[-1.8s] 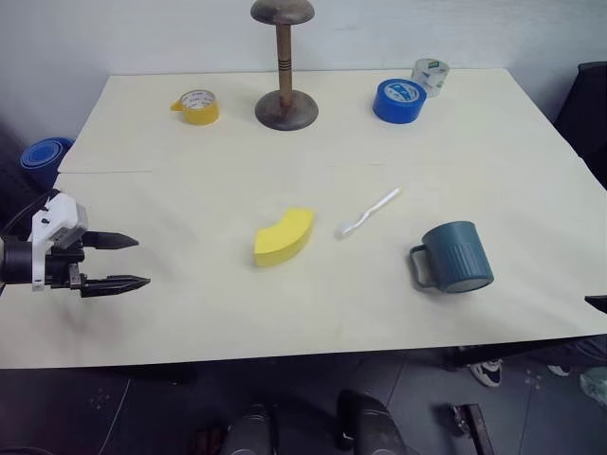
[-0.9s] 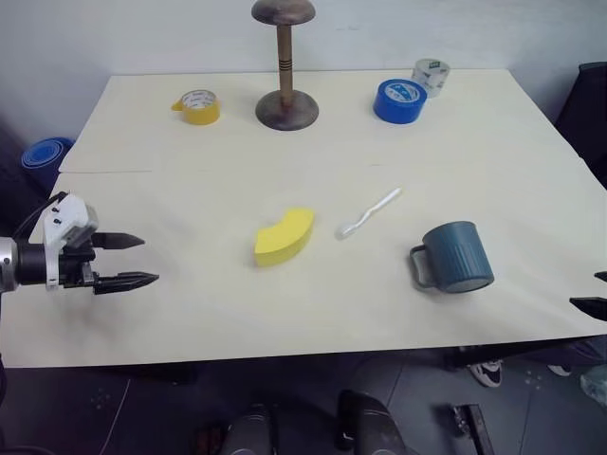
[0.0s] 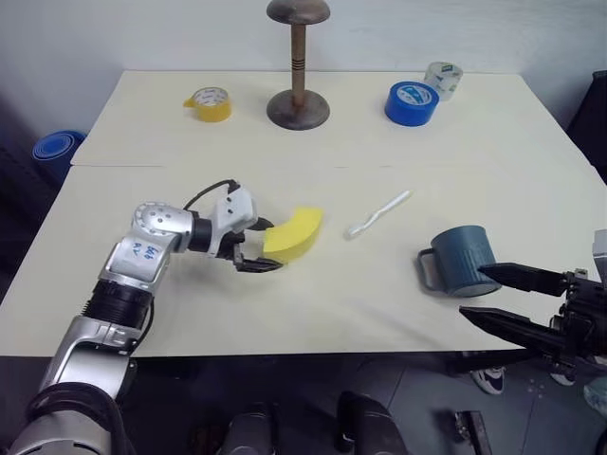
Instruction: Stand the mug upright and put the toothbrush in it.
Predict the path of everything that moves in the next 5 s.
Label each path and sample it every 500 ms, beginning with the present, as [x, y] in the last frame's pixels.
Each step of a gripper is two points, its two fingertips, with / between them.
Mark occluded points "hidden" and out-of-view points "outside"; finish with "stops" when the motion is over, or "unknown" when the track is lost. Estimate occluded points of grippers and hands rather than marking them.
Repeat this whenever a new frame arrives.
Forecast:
yellow curved block: [294, 235] [292, 232] [121, 222] [93, 237] [101, 235] [87, 243] [87, 243] [89, 241] [84, 242] [78, 244] [76, 245]
teal mug: [462, 261] [462, 261] [455, 259] [457, 260] [462, 262] [456, 257] [465, 258] [456, 253] [325, 265] [193, 278] [140, 282]
white toothbrush: [377, 215] [377, 215] [369, 214] [371, 215] [376, 216] [365, 213] [365, 213] [366, 214] [363, 214] stops
left gripper: [275, 226]/[283, 264] [276, 229]/[285, 255] [110, 228]/[131, 244] [93, 249]/[126, 264] [83, 190]/[105, 229] [267, 226]/[260, 275] [288, 227]/[277, 276] [280, 223]/[274, 270] [230, 219]/[237, 258] [179, 215]/[200, 246] [129, 246]/[154, 259]
right gripper: [477, 269]/[459, 309] [476, 261]/[456, 302] [424, 262]/[412, 308] [398, 257]/[396, 306] [415, 247]/[395, 282] [414, 251]/[380, 275] [417, 258]/[394, 271] [420, 252]/[410, 265] [383, 240]/[373, 256] [345, 228]/[336, 246] [348, 251]/[345, 279]

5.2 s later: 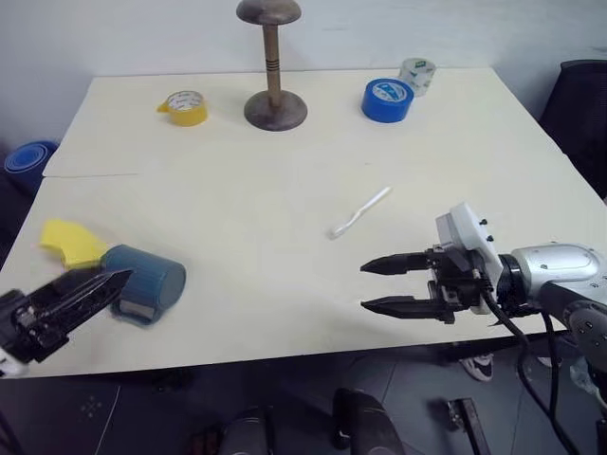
yellow curved block: [76, 245] [88, 240] [88, 240] [92, 242] [99, 242] [106, 241] [103, 240] [92, 241] [96, 239] [93, 240] [82, 246]
teal mug: [140, 282] [152, 277] [152, 277] [153, 277] [158, 277] [161, 275] [186, 257] [262, 227] [302, 232] [296, 237] [289, 237]
white toothbrush: [358, 213] [367, 215] [367, 215] [367, 217] [370, 218] [373, 220] [374, 220] [372, 218] [374, 217] [371, 216] [364, 213]
left gripper: [108, 267]/[133, 271] [114, 282]/[120, 288] [130, 292]/[138, 304] [132, 298]/[139, 308] [139, 296]/[146, 304] [141, 290]/[146, 297] [163, 259]/[168, 275] [236, 203]/[239, 213] [271, 201]/[278, 211] [230, 202]/[255, 225] [196, 197]/[213, 232]
right gripper: [359, 269]/[360, 304] [363, 262]/[365, 298] [359, 265]/[361, 291] [360, 262]/[360, 288] [359, 258]/[358, 283] [359, 257]/[358, 283] [367, 251]/[364, 276] [382, 238]/[374, 259] [393, 231]/[383, 250] [398, 225]/[390, 245] [365, 201]/[361, 226]

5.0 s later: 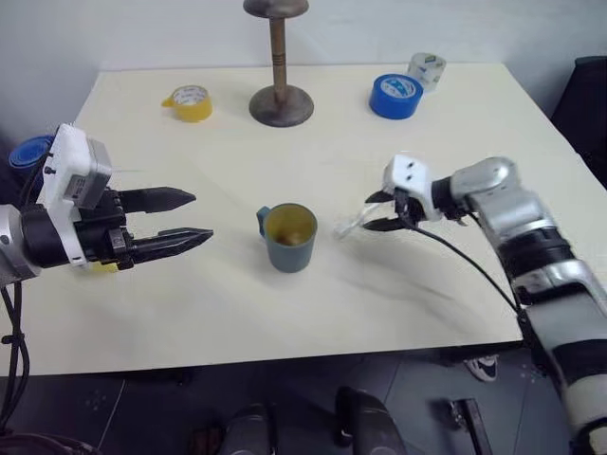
yellow curved block: [82, 246] [64, 259] [64, 259] [67, 258] [68, 256] [70, 254] [69, 254] [69, 255] [70, 254] [74, 251] [78, 249]
teal mug: [289, 237] [272, 238] [272, 238] [273, 238] [275, 238] [277, 237] [279, 233] [281, 228] [283, 226] [286, 226] [290, 226]
white toothbrush: [364, 213] [350, 209] [352, 209] [363, 215] [370, 229] [363, 217] [320, 190] [276, 164] [263, 153] [281, 169] [298, 186]
left gripper: [196, 197]/[213, 232] [210, 210]/[224, 248] [205, 196]/[221, 234] [204, 187]/[222, 226] [207, 187]/[224, 226] [211, 189]/[225, 226] [206, 186]/[220, 223] [201, 182]/[214, 220] [198, 181]/[211, 218] [196, 182]/[208, 218] [193, 183]/[205, 218]
right gripper: [365, 201]/[361, 226] [357, 204]/[357, 229] [333, 204]/[332, 228] [337, 221]/[336, 232] [341, 221]/[341, 228] [344, 194]/[343, 201] [307, 163]/[305, 170] [269, 133]/[267, 139] [274, 119]/[271, 131] [333, 142]/[327, 169] [392, 164]/[382, 206]

